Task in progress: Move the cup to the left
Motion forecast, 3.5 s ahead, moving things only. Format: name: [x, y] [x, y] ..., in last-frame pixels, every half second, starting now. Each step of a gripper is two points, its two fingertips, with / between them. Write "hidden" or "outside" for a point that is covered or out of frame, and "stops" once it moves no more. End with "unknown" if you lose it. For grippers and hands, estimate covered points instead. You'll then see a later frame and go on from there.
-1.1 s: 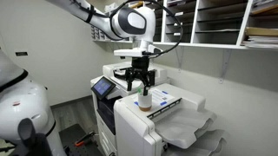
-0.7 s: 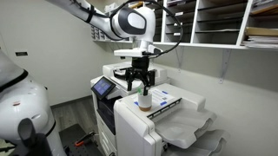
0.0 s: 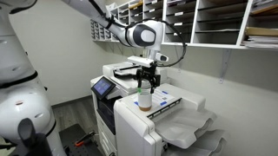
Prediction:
white cup with brown base: [145, 101] [145, 101] [146, 101] [145, 100] [139, 95] [133, 94] stops
green marker: [143, 98] [143, 98] [144, 97] [146, 98] [139, 94] [133, 93] stops
gripper: [152, 93]/[140, 88] [156, 100]/[146, 95] [155, 103]/[150, 101] [151, 100]/[150, 100] [145, 95]/[143, 95] [138, 93]/[137, 93] [139, 93]/[135, 92] [140, 85]/[130, 83]

